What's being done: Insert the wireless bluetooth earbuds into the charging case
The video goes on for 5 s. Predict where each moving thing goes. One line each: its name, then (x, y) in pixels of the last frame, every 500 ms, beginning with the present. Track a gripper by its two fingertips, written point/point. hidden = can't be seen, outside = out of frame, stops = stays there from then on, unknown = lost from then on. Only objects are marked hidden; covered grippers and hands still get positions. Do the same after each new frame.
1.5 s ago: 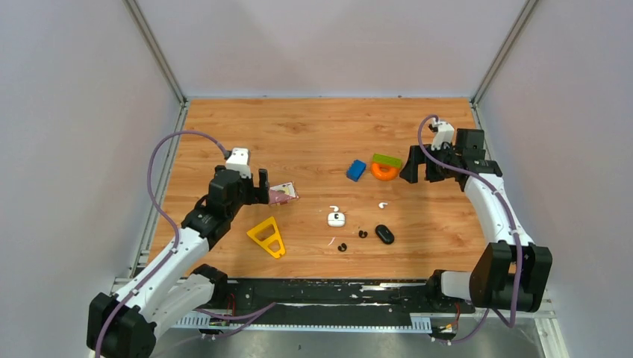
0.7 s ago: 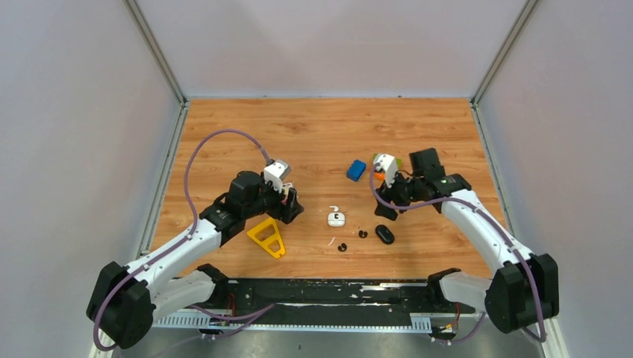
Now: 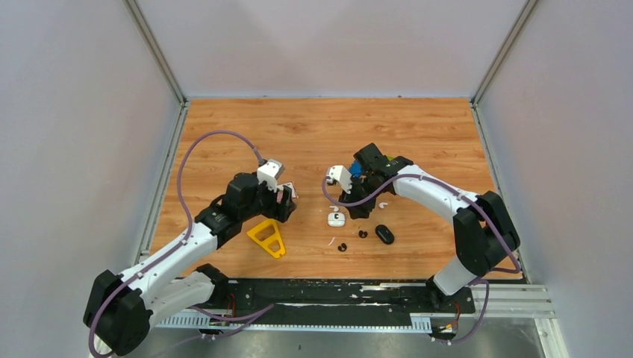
white charging case: (336, 220) (336, 220) (336, 220) (334, 224) (324, 240) (318, 247) hidden hidden (324, 240) (330, 223) (334, 213)
robot's left gripper: (277, 196)/(295, 206) (308, 207)/(324, 215) (283, 196)/(302, 199) (249, 207)/(269, 207) (248, 209)/(270, 209) (248, 208)/(269, 209) (243, 205)/(266, 206) (243, 206)/(266, 206) (268, 204)/(288, 205) (307, 204)/(319, 205) (323, 206)/(331, 205)
robot's right gripper: (352, 217)/(354, 206) (369, 201)/(376, 190) (356, 204)/(359, 197) (341, 210)/(344, 200) (330, 235)/(330, 220) (329, 245)/(328, 227) (319, 254)/(315, 238) (318, 254)/(314, 240) (333, 231)/(331, 217) (341, 217)/(341, 202) (339, 217)/(338, 202)

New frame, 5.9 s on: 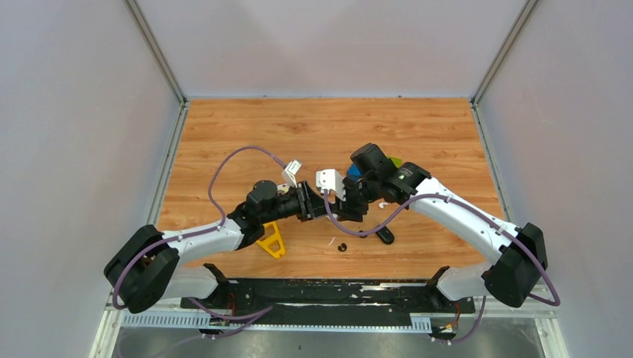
robot's left gripper: (335, 209)/(338, 208) (331, 214)/(333, 216) (325, 215)/(326, 221) (329, 215)/(330, 220) (329, 213)/(331, 223) (332, 217)/(335, 227) (337, 218)/(339, 227) (337, 218)/(339, 227) (338, 218)/(340, 225) (339, 219)/(340, 225) (341, 223)/(341, 228)
robot's right gripper: (338, 219)/(338, 204) (348, 206)/(348, 186) (345, 221)/(343, 209) (336, 226)/(334, 217) (337, 221)/(336, 215) (340, 218)/(339, 211) (340, 218)/(339, 212) (340, 218)/(339, 212) (339, 219)/(338, 213) (338, 221)/(338, 214) (339, 226)/(338, 215)

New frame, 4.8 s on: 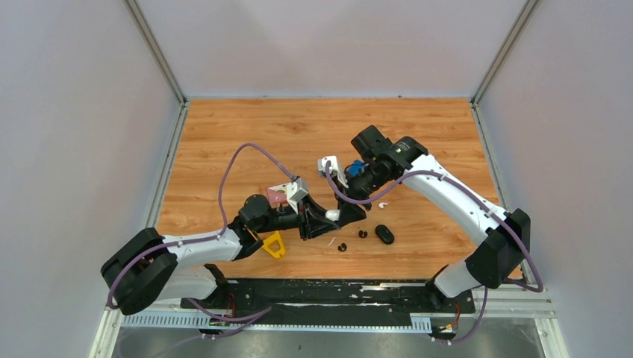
white charging case: (332, 215) (335, 224) (337, 227) (325, 216) (313, 208) (309, 208) (308, 208) (310, 209) (310, 210) (311, 210) (315, 210)
robot's left gripper: (340, 221)/(341, 225) (342, 230)/(343, 236) (341, 233)/(342, 238) (334, 225)/(335, 230) (310, 210)/(313, 215) (314, 213)/(317, 218) (315, 215)/(318, 219) (316, 216)/(318, 220) stops
robot's right gripper: (339, 225)/(338, 214) (338, 225)/(337, 216) (340, 214)/(340, 206) (367, 194)/(370, 187) (364, 195)/(367, 190) (378, 197)/(382, 190) (374, 208)/(379, 197) (377, 210)/(381, 202) (378, 210)/(381, 204) (380, 209)/(382, 205) (377, 200)/(379, 196)

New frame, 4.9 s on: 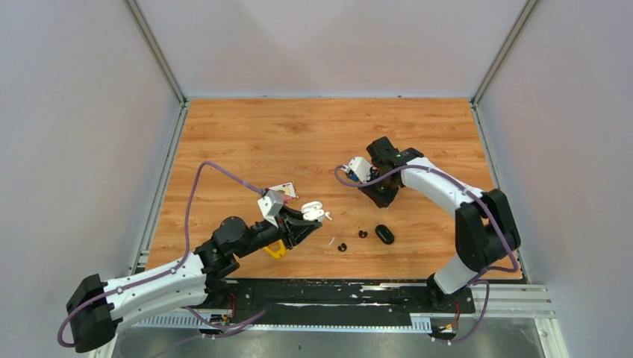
white charging case: (313, 211) (332, 205) (344, 201) (344, 189) (344, 186) (344, 186) (344, 185) (343, 184) (343, 184) (346, 190) (349, 197)
robot's left gripper: (318, 218)/(321, 222) (335, 212)/(338, 216) (349, 208)/(351, 212) (351, 195)/(354, 200) (351, 193)/(354, 197) (351, 193)/(354, 196) (351, 192)/(354, 195) (350, 191)/(353, 194) (350, 190)/(353, 193) (352, 194)/(355, 198) (354, 206)/(356, 210)
robot's right gripper: (379, 206)/(382, 201) (364, 180)/(366, 175) (354, 187)/(354, 181) (351, 183)/(353, 178) (350, 177)/(352, 172) (347, 179)/(348, 173) (346, 179)/(348, 173) (345, 181)/(347, 176) (342, 188)/(346, 173) (356, 163)/(362, 146) (362, 199)/(364, 180)

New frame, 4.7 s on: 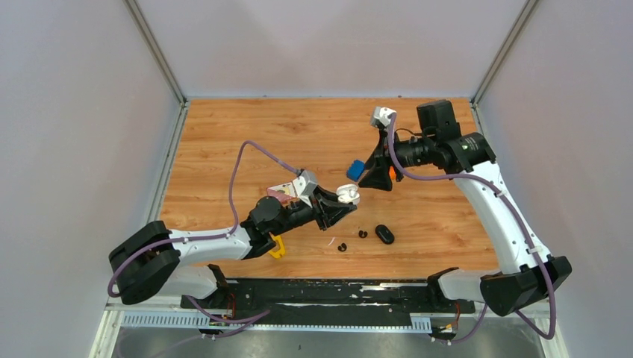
robot's left gripper: (353, 201)/(356, 205) (355, 207)/(357, 212) (355, 210)/(356, 215) (351, 205)/(353, 210) (343, 199)/(346, 204) (340, 196)/(344, 200) stops
robot's right gripper: (359, 183)/(363, 167) (360, 206)/(362, 187) (356, 202)/(359, 185) (356, 203)/(360, 186) (355, 170)/(359, 158) (343, 183)/(350, 175) (339, 189)/(346, 183) stops

